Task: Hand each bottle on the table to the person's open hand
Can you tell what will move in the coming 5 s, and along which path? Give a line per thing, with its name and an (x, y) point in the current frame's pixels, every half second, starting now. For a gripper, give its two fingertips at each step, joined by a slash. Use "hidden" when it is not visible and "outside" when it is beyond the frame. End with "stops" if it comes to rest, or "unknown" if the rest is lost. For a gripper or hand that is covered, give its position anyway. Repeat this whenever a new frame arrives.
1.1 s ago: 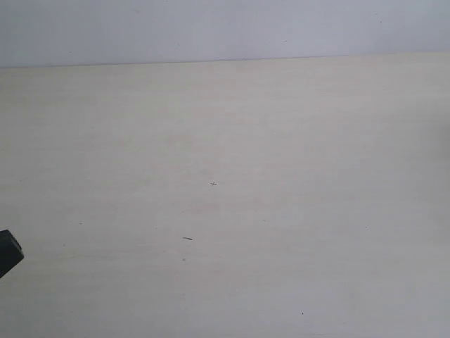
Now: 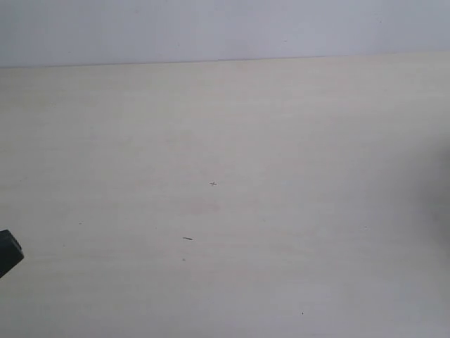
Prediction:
robot's left gripper: (13, 255)/(14, 256) (12, 255)/(12, 256) (12, 255)/(12, 256) (12, 255)/(12, 256) (12, 255)/(12, 256) (12, 255)/(12, 256) (12, 255)/(12, 256) (11, 255)/(12, 255) outside outside outside

